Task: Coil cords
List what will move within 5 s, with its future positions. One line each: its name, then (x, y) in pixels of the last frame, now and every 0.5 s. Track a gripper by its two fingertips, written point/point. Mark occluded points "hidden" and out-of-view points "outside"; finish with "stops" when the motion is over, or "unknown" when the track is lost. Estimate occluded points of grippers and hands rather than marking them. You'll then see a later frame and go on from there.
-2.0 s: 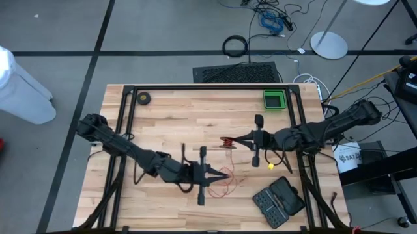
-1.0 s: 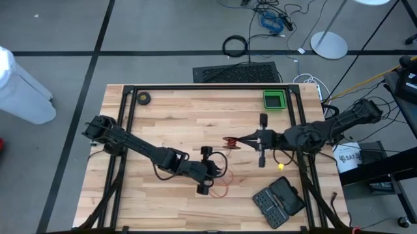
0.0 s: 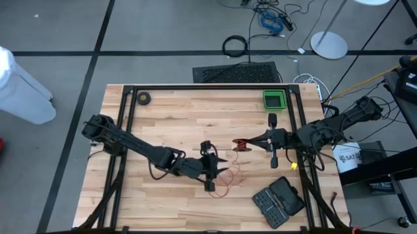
spool of red wire: (242, 145) (242, 145) (241, 145) (240, 146) (240, 146) (240, 146) (240, 146) (240, 147) (240, 148) (234, 148) (230, 138)
robot's left gripper: (228, 161)/(228, 167) (228, 159)/(229, 170) (232, 157)/(234, 168) (234, 154)/(237, 166) (235, 154)/(237, 165) (238, 158)/(239, 163) (237, 158)/(238, 162) (236, 159)/(236, 160) (225, 150)/(225, 150) (217, 145)/(217, 145) (224, 159)/(224, 159)
robot's right gripper: (248, 142)/(248, 142) (248, 142)/(248, 142) (247, 142)/(247, 142) (246, 142)/(246, 142) (246, 142)/(246, 142) (246, 142)/(246, 142) (246, 143)/(246, 143) (246, 143)/(246, 143) (247, 145)/(247, 145) (240, 145)/(240, 145) (236, 135)/(236, 135)

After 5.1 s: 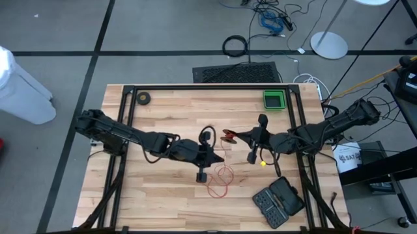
spool of red wire: (229, 136) (229, 134) (230, 133) (232, 133) (237, 135) (242, 136) (244, 137) (244, 137) (244, 138) (243, 139) (240, 141)
robot's left gripper: (225, 160)/(225, 160) (236, 177)/(236, 177) (235, 177)/(235, 177) (222, 165)/(221, 168) (218, 164)/(218, 169) (203, 160)/(203, 165) (211, 149)/(211, 155) (212, 148)/(213, 154) (198, 142)/(198, 148) (185, 142)/(186, 148) (191, 141)/(192, 146)
robot's right gripper: (236, 134)/(236, 134) (236, 132)/(236, 132) (236, 131)/(236, 131) (243, 132)/(243, 132) (251, 135)/(251, 135) (251, 135)/(251, 135) (251, 135)/(251, 135) (250, 135)/(250, 135) (251, 136)/(251, 136) (250, 136)/(250, 136) (246, 138)/(246, 138)

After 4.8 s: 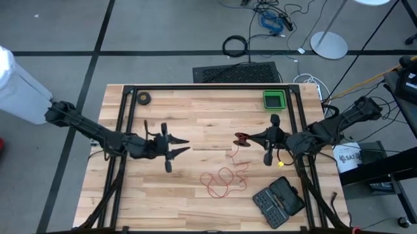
spool of red wire: (242, 140) (238, 142) (235, 144) stops
robot's left gripper: (190, 142)/(191, 147) (195, 149)/(195, 156) (207, 151)/(207, 157) (221, 160)/(221, 168) (223, 153)/(224, 164) (224, 151)/(225, 163) (226, 152)/(227, 163) (226, 154)/(227, 165) (227, 160)/(226, 171) (227, 154)/(227, 165) (227, 154)/(227, 165)
robot's right gripper: (248, 138)/(248, 138) (245, 138)/(245, 138) (242, 141)/(242, 141) stops

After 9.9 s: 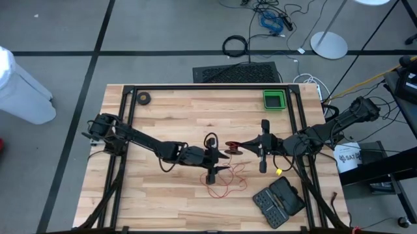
robot's left gripper: (229, 158)/(229, 167) (229, 160)/(229, 169) (228, 162)/(228, 167) (226, 163)/(226, 167) (225, 163)/(224, 167) (225, 161)/(225, 167) (226, 161)/(226, 168) (227, 160)/(227, 167) (228, 160)/(228, 167) (228, 159)/(228, 163) (223, 158)/(223, 158)

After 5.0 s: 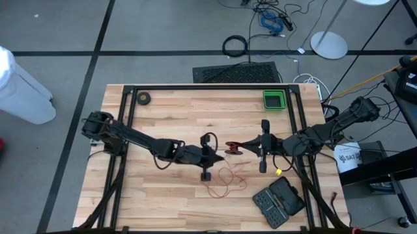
spool of red wire: (233, 148) (234, 148) (234, 148) (233, 148) (231, 146) (232, 149) (237, 154) (242, 157) stops
robot's left gripper: (223, 158)/(223, 158) (214, 151)/(214, 151) (212, 154)/(212, 154) (215, 161)/(215, 161) (225, 169)/(225, 169) (226, 173)/(226, 173) (222, 166)/(222, 166) (211, 162)/(211, 162) (203, 156)/(203, 156) (203, 161)/(203, 166) (211, 160)/(211, 166)
robot's right gripper: (240, 145)/(240, 145) (240, 145)/(240, 145) (240, 145)/(240, 145) (240, 146)/(240, 146) (238, 144)/(238, 144) (239, 145)/(239, 145) (243, 150)/(243, 150) (248, 153)/(248, 153) stops

